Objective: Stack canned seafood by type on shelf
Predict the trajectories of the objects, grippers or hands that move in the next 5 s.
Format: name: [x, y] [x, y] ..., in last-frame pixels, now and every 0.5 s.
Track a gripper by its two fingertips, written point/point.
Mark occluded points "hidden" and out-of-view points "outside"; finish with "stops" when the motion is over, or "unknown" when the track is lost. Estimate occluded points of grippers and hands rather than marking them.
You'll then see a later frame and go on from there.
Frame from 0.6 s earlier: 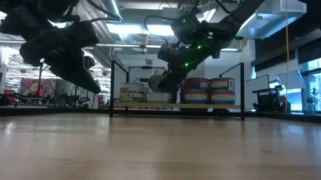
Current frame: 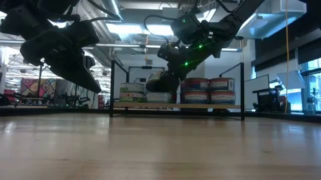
green-labeled tuna can: [158, 82] [158, 82] [158, 82] [160, 81] [159, 83] [159, 89] stops
robot's left gripper: [100, 91]/[99, 90] [99, 91]/[99, 91] [99, 91]/[99, 91] [99, 91]/[99, 91] [99, 91]/[99, 91] [99, 91]/[99, 91] [104, 85]/[104, 85] [118, 65]/[118, 65] [120, 64]/[120, 64] [120, 64]/[120, 64] [97, 52]/[97, 52]
robot's right gripper: [157, 88]/[161, 82] [157, 89]/[162, 83] [160, 87]/[165, 82] [159, 87]/[166, 84] [158, 86]/[165, 81] [158, 83]/[165, 77] [181, 80]/[182, 81] [223, 84]/[217, 83] [245, 51]/[244, 52] [251, 41]/[251, 42] [251, 40]/[250, 41]

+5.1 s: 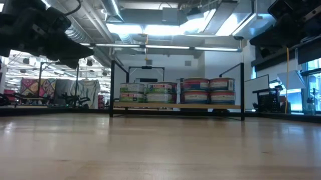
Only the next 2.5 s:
robot's left gripper: [94, 52]/[94, 52] [87, 60]/[87, 60] [80, 43]/[80, 43] stops
robot's right gripper: [251, 40]/[250, 41] [254, 58]/[253, 59] [265, 41]/[264, 42] stops

